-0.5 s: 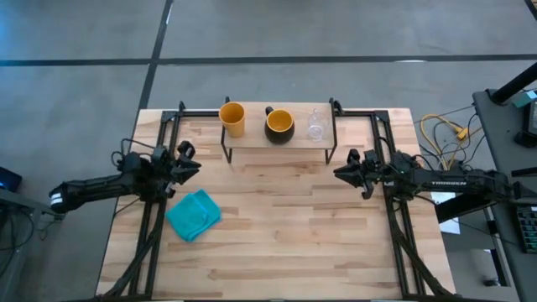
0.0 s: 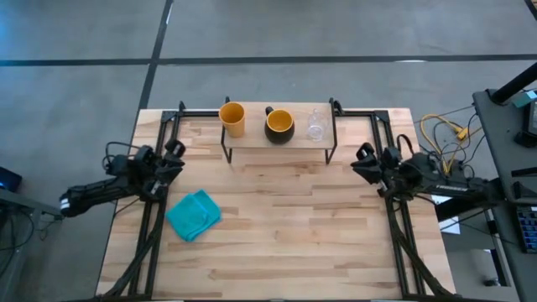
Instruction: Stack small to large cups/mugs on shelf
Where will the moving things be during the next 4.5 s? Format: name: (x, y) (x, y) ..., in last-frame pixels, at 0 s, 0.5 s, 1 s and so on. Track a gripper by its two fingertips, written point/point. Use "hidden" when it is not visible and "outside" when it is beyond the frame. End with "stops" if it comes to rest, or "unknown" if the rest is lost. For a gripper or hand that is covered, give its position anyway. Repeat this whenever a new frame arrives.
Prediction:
robot's right gripper: (352, 167)/(350, 164) (361, 165)/(359, 161) (361, 165)/(359, 161) (341, 179)/(340, 176) stops

